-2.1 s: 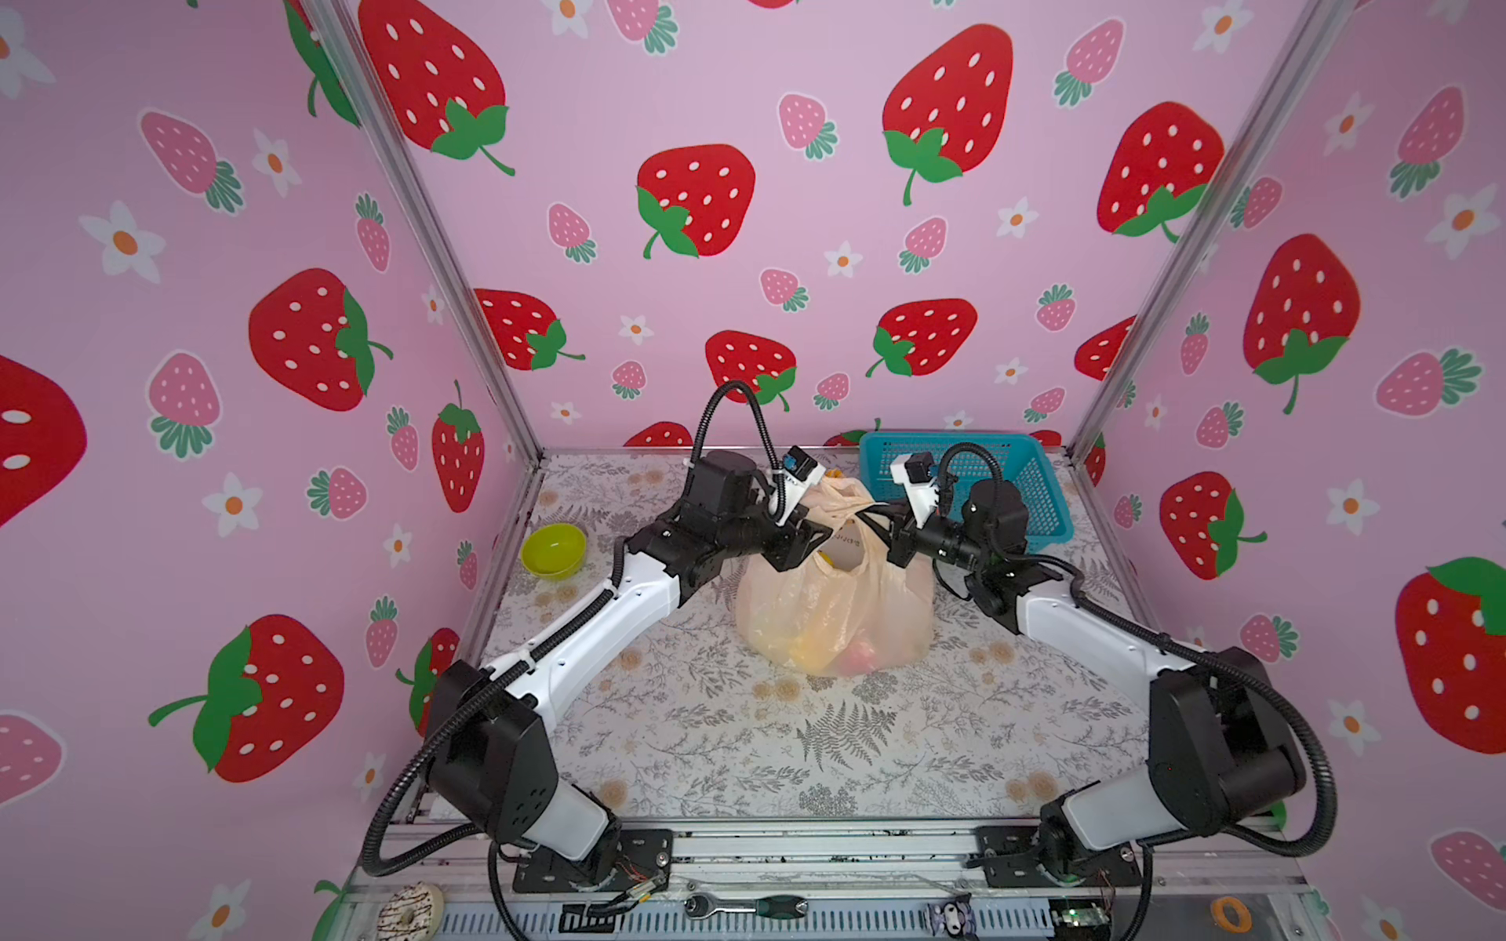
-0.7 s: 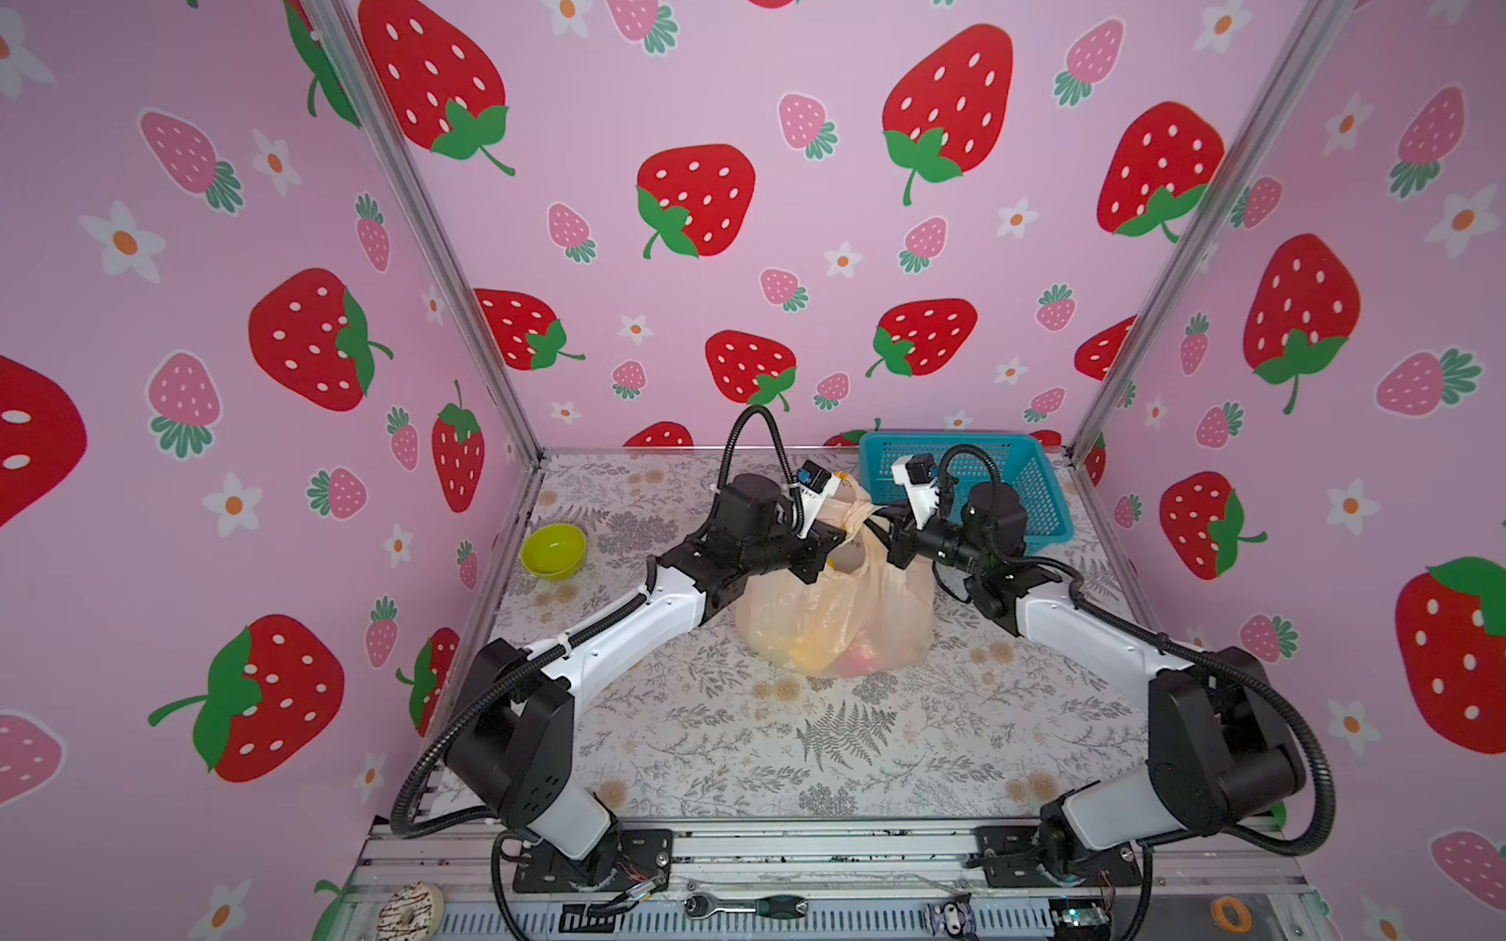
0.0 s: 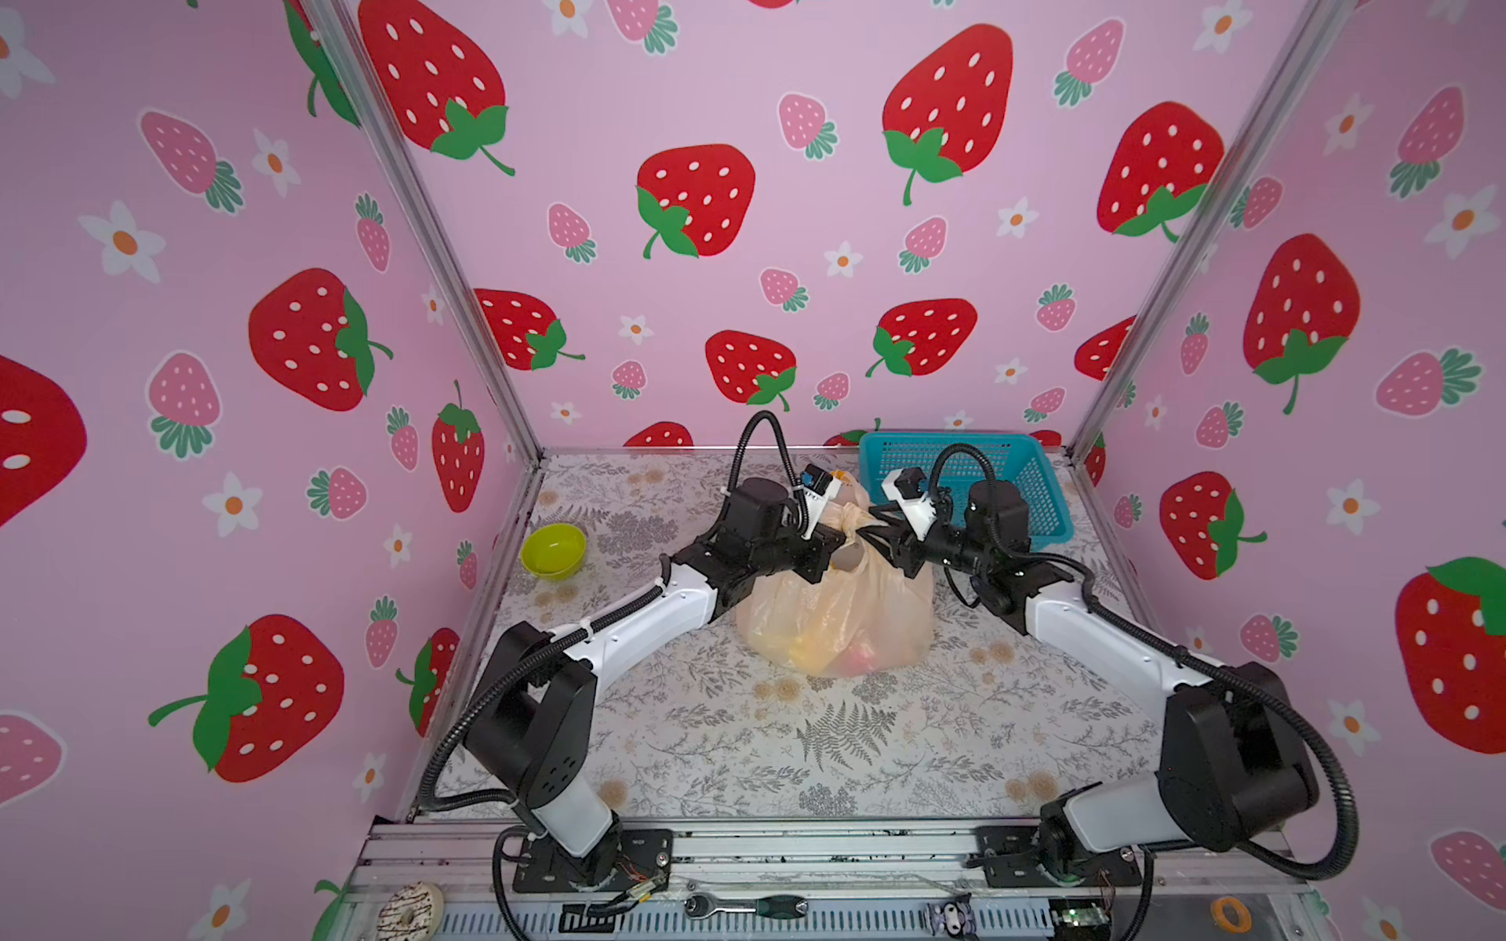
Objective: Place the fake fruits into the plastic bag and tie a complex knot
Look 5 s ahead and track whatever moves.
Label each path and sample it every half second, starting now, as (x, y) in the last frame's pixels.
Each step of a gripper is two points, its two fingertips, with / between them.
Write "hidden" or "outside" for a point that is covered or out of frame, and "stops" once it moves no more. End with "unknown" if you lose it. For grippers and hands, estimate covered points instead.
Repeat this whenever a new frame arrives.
robot's left gripper: (845, 538)/(846, 538) (844, 540)/(844, 541) (844, 545)/(845, 545) (824, 528)/(842, 544) (834, 506)/(851, 545) (845, 530)/(852, 549) (844, 538)/(844, 539) (846, 542)/(846, 543) (845, 542)/(845, 542) (831, 531)/(838, 555) (818, 563)/(818, 563)
robot's right gripper: (858, 529)/(870, 513) (852, 533)/(869, 509) (850, 518)/(855, 512) (857, 517)/(857, 517) (856, 533)/(856, 533) (856, 532)/(857, 532) (856, 541)/(864, 523) (851, 554)/(865, 523) (842, 550)/(849, 533) stops

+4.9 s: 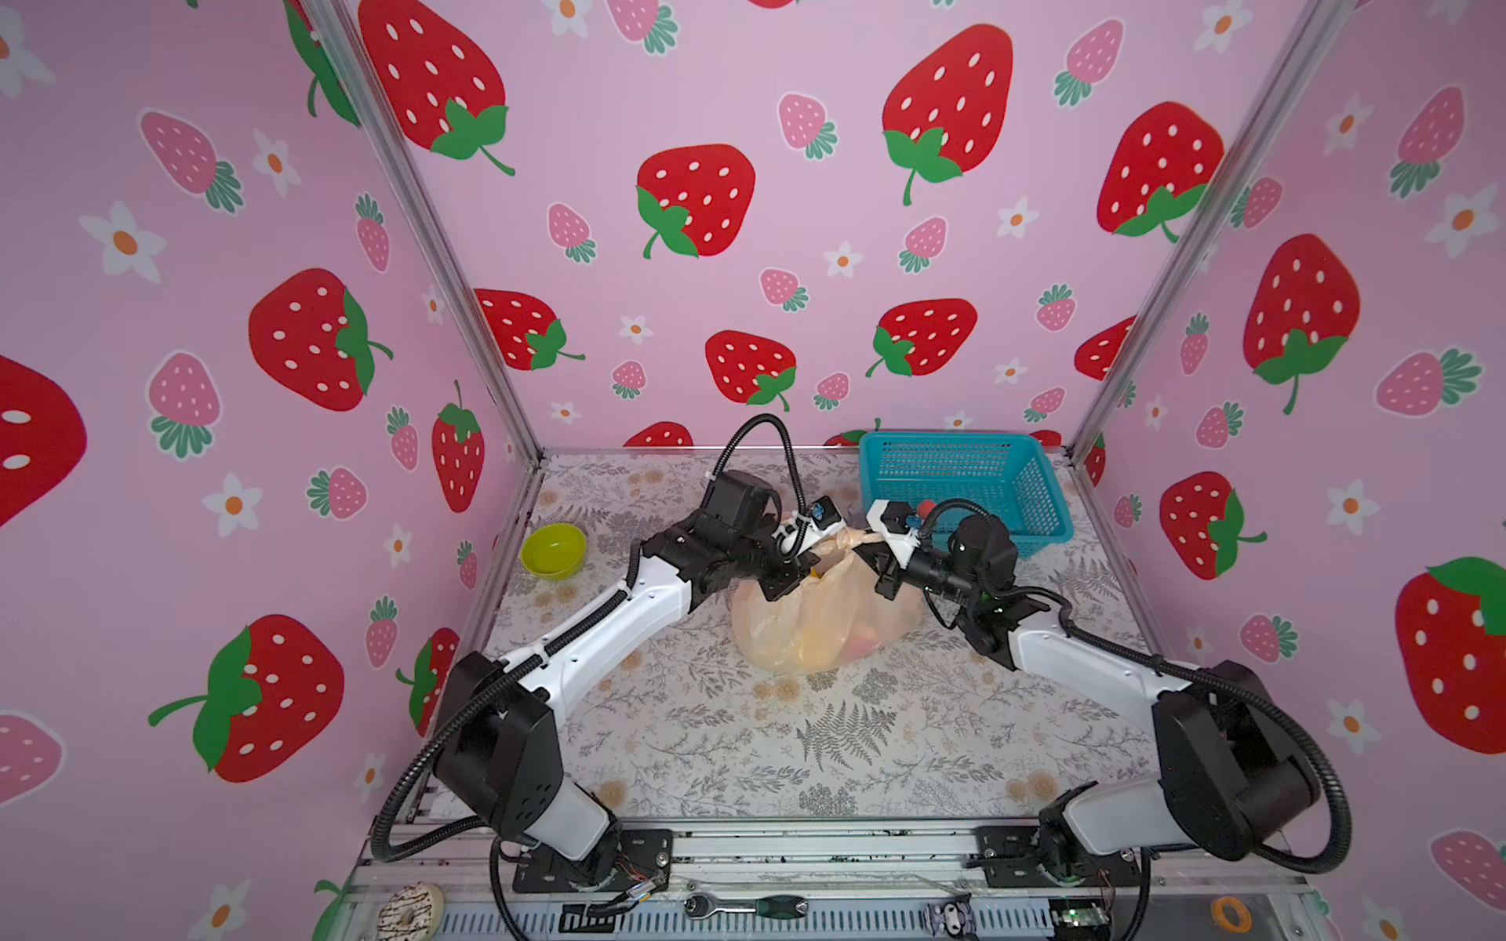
robot's left gripper: (815, 557)/(817, 560) (837, 566)/(837, 566) (838, 557)/(853, 578) (800, 536)/(819, 564) (803, 535)/(813, 545) (814, 539)/(824, 551) (821, 546)/(823, 548) (816, 537)/(817, 537) stops
robot's right gripper: (842, 537)/(842, 537) (842, 527)/(842, 527) (838, 534)/(838, 533) (837, 543)/(837, 543) (835, 545)/(835, 545) (834, 544)/(834, 544) (832, 545)/(832, 545) (835, 543)/(838, 537) (854, 547)/(873, 523) (875, 563)/(898, 540) (866, 546)/(883, 527)

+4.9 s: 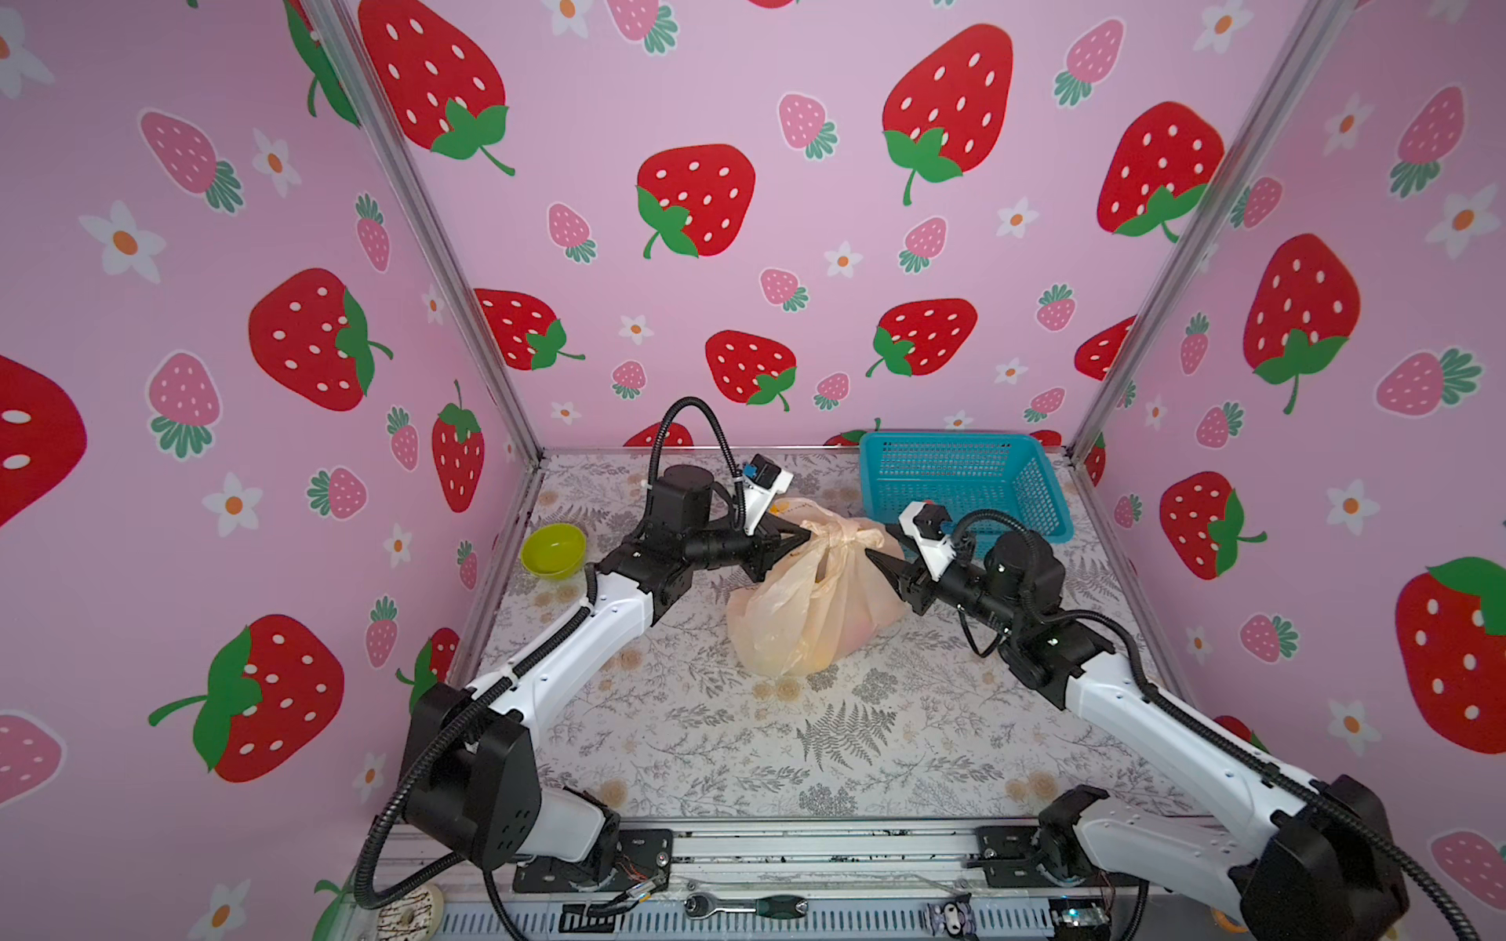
robot's left gripper: (809, 535)/(809, 535) (811, 538)/(811, 538) (805, 531)/(805, 531) (798, 525)/(798, 526) (783, 524)/(784, 524) (751, 524)/(751, 524) (736, 530)/(736, 530) (724, 543)/(725, 544) (716, 552)/(716, 552) (722, 563)/(727, 562) (639, 569)/(693, 562)
robot's right gripper: (867, 553)/(886, 532) (867, 539)/(870, 536) (881, 541)/(882, 540) (882, 551)/(885, 549) (888, 556)/(888, 556) (885, 573)/(885, 573) (896, 584)/(896, 584) (904, 594)/(904, 594) (908, 604)/(908, 604) (915, 608)/(918, 607) (963, 557)/(1020, 556)

